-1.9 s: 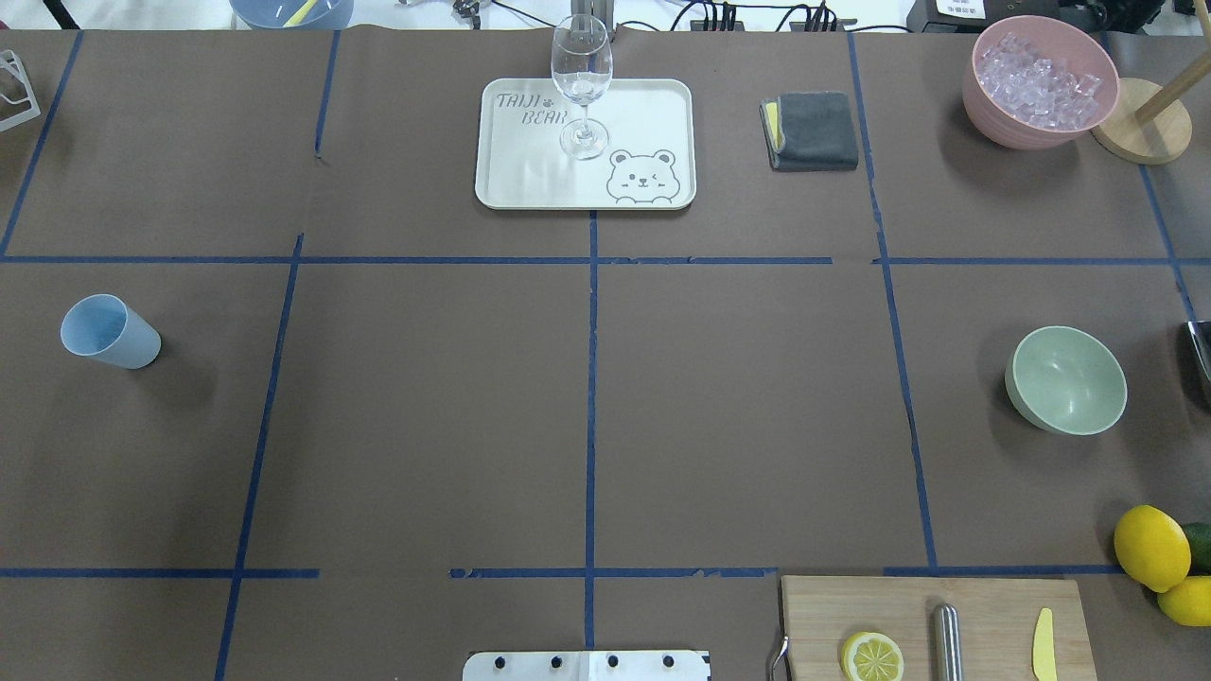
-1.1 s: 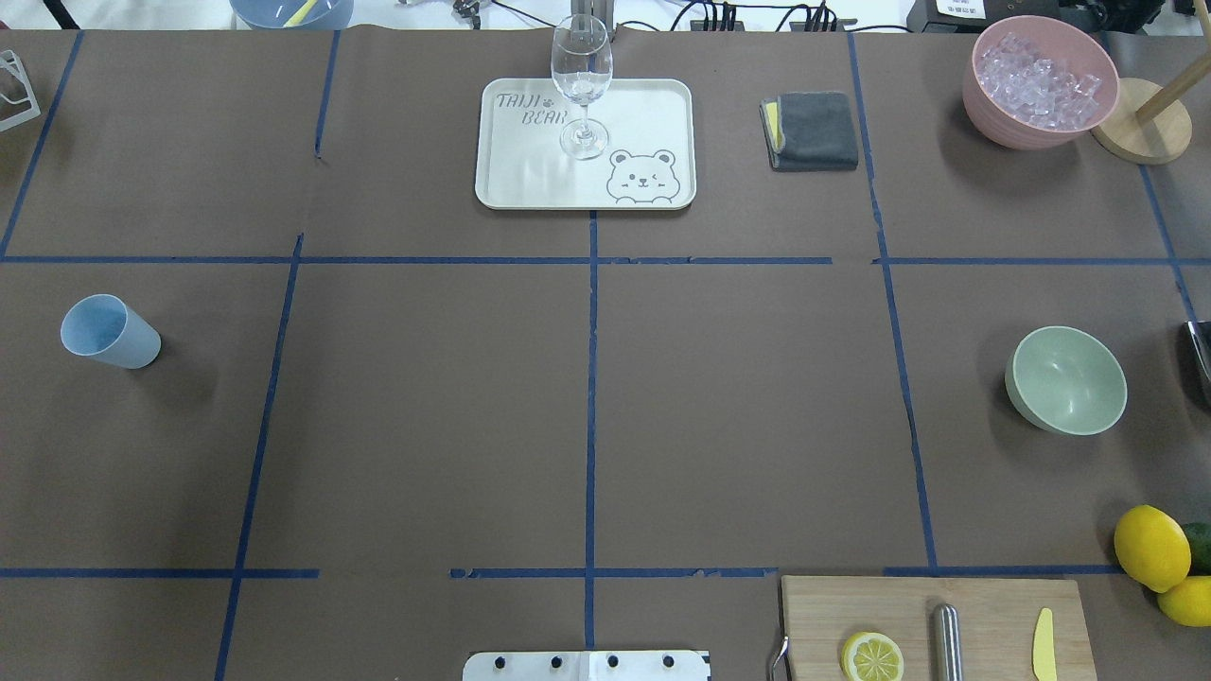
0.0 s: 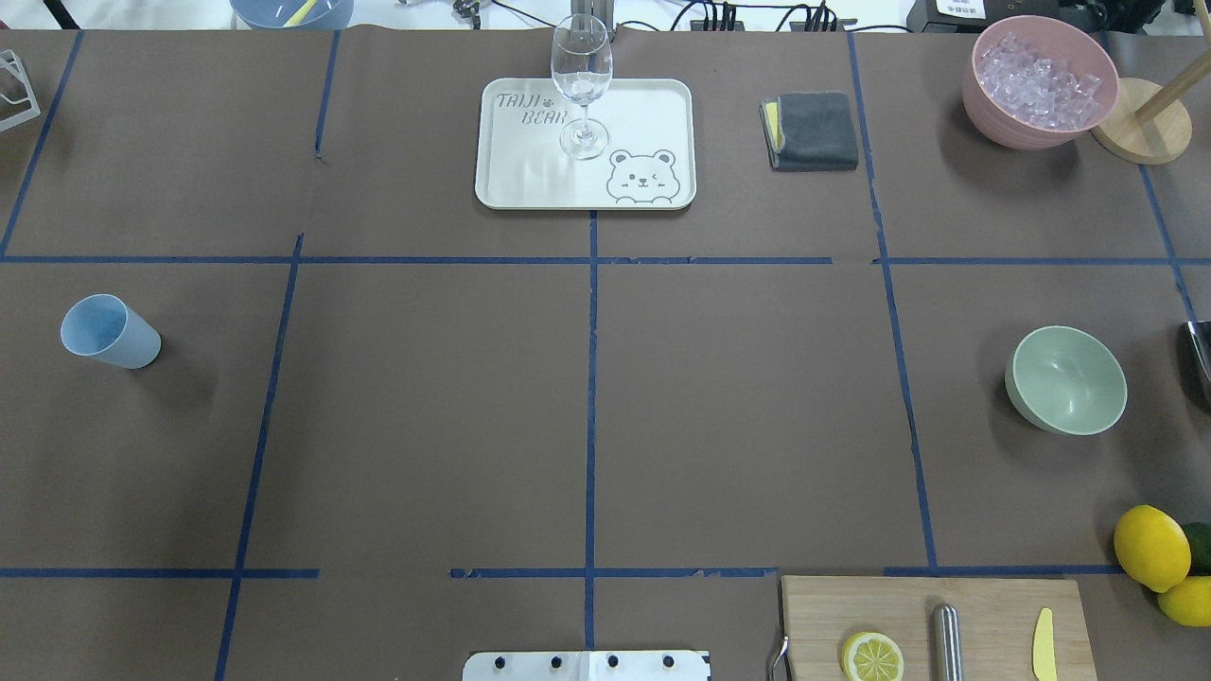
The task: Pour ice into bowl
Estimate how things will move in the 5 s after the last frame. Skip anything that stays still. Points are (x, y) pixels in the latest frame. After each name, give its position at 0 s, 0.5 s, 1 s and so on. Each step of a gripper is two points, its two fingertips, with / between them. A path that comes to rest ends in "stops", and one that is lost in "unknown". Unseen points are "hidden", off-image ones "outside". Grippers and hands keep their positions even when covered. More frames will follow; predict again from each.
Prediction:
green bowl: (1065, 380) (1065, 380) (1065, 380) (1065, 380) (1065, 380) (1034, 367) (985, 346) (920, 328) (779, 323) (654, 344) (533, 345)
robot's right gripper: outside (1165, 305)/outside (1094, 354)/(1158, 338) (1079, 379)/(1132, 364) (1084, 388)/(1133, 373) (1101, 384)/(1111, 382) (1062, 359)/(1065, 358) (962, 322)/(965, 322) (815, 325)/(818, 325) (701, 346)/(704, 346) (577, 355)/(581, 355)

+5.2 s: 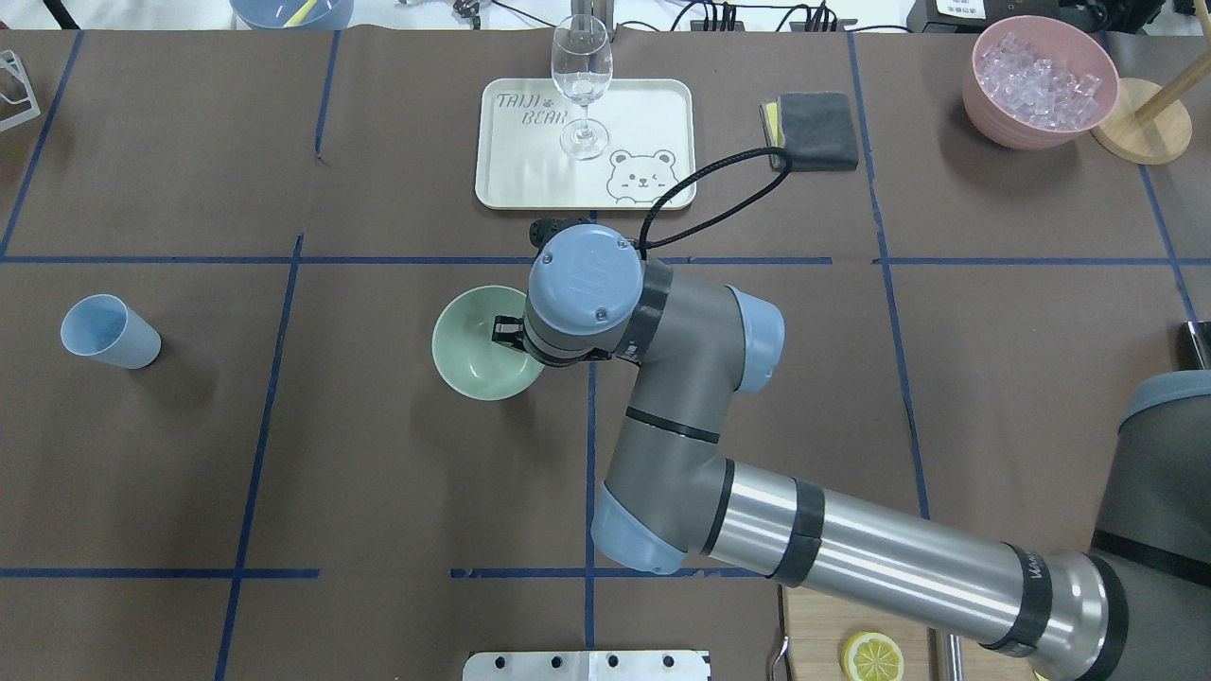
green bowl: (488, 342) (471, 363) stops
robot's left gripper: outside outside outside outside outside outside outside outside outside/(68, 195) (18, 280)/(90, 295) (42, 342)/(114, 352)
robot's right gripper: (546, 352)/(549, 352) (523, 371)/(526, 371) (514, 367)/(527, 369) (522, 292)/(581, 300) (693, 188)/(765, 186) (923, 154)/(988, 132) (1136, 169)/(1199, 142) (1199, 197)/outside (1202, 203)/outside stops

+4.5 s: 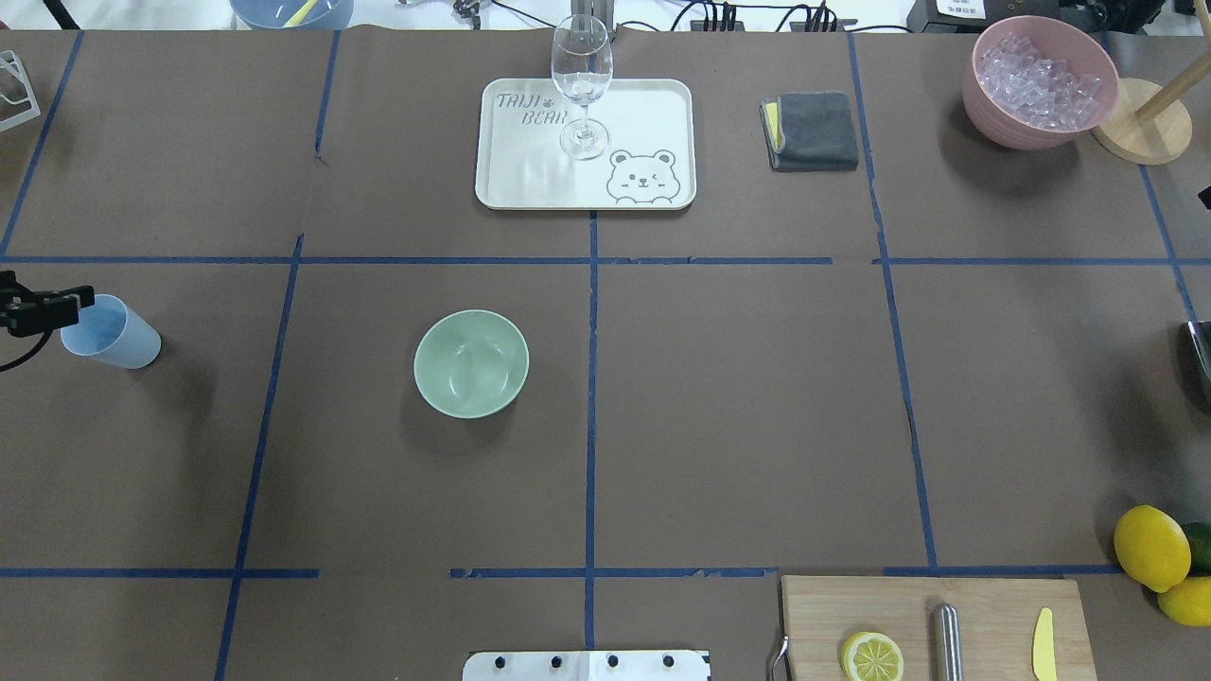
robot's left gripper: (18, 281)/(91, 296) (42, 343)/(114, 352) (40, 359)/(112, 366) (66, 351)/(136, 357) (84, 346)/(153, 353) (96, 340)/(161, 347) (87, 318)/(153, 323) stops

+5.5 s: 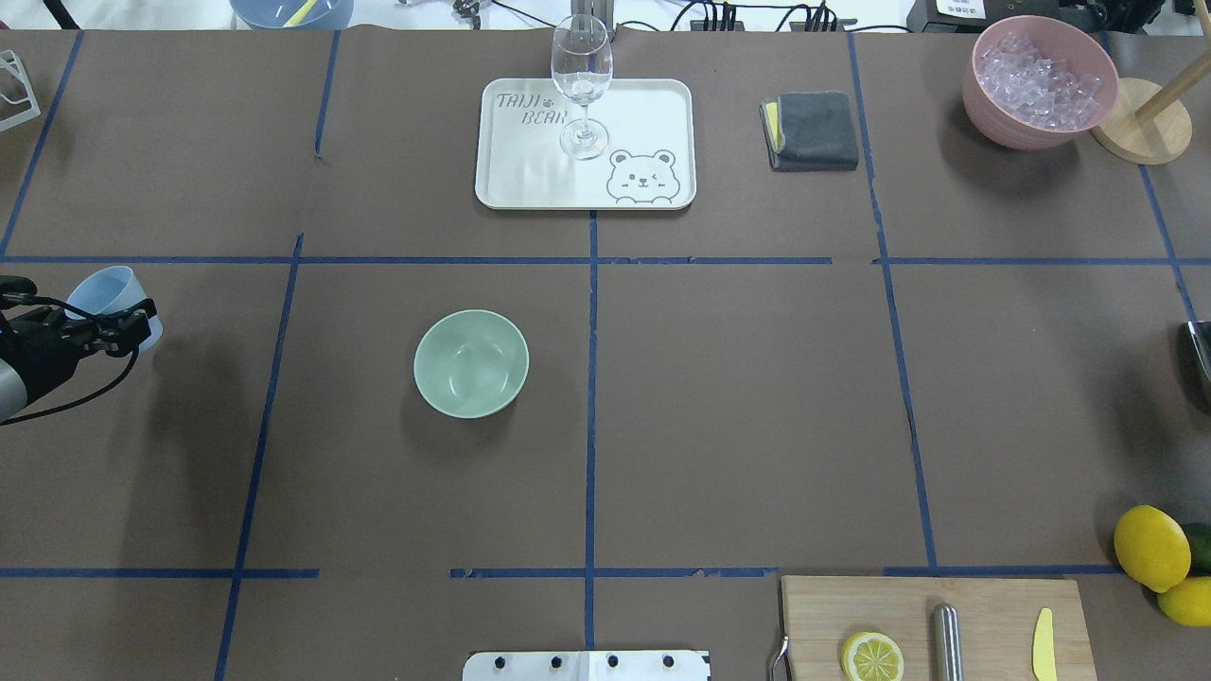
light blue cup: (114, 306) (171, 257) (228, 208) (291, 170) (311, 170) (340, 215) (373, 263) (395, 279) (410, 296) (403, 287) (396, 279)
small batch of ice cubes: hidden hidden (244, 212) (295, 182) (311, 178) (338, 221) (369, 267) (384, 274) hidden hidden (449, 317)
robot's left gripper: (104, 302)/(151, 307) (137, 269)/(186, 285) (214, 197)/(262, 226) (282, 158)/(329, 191) (297, 148)/(343, 188) (323, 190)/(365, 230) (353, 232)/(385, 272) (398, 254)/(416, 292) (416, 268)/(421, 303) (415, 262)/(408, 294) (414, 259)/(398, 286)

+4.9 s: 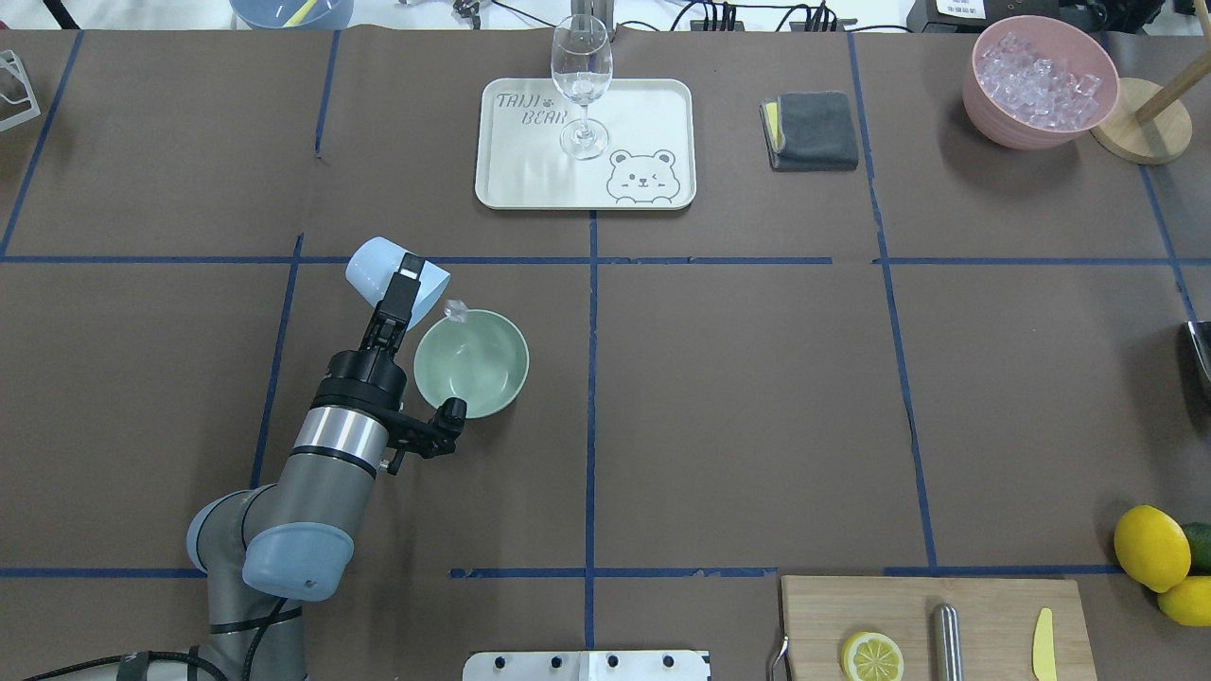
light blue cup: (397, 280) (392, 275) (395, 277) (390, 272) (383, 264) (390, 272) (396, 274) (329, 261) (235, 244) (107, 261) (65, 286)
small batch of ice cubes: (445, 306) (472, 367) stops
robot's left gripper: (414, 259)/(400, 288) (411, 257)/(391, 282) (415, 260)/(394, 285) (412, 256)/(394, 282) (388, 236)/(393, 267) (374, 237)/(410, 273) (381, 250)/(434, 281) (363, 247)/(416, 271) (238, 230)/(288, 250) (94, 253)/(147, 266) (52, 281)/(102, 285)

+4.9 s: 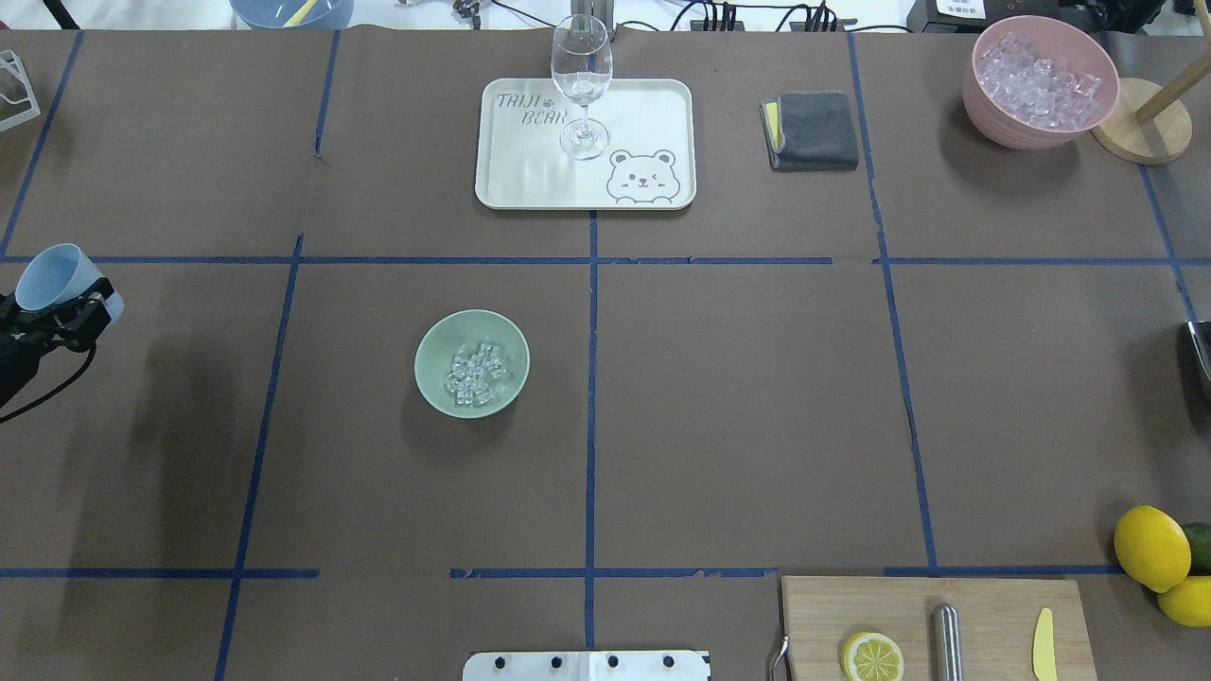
light blue cup: (68, 286) (49, 286) (67, 308) (85, 329) (92, 336) stops
robot's left gripper: (56, 279)/(106, 283) (33, 280)/(83, 281) (53, 304)/(103, 305) (72, 322)/(121, 324) (82, 331)/(130, 335) (70, 337)/(139, 342) (73, 326)/(144, 337) (55, 302)/(128, 320) (2, 245)/(78, 277) outside outside

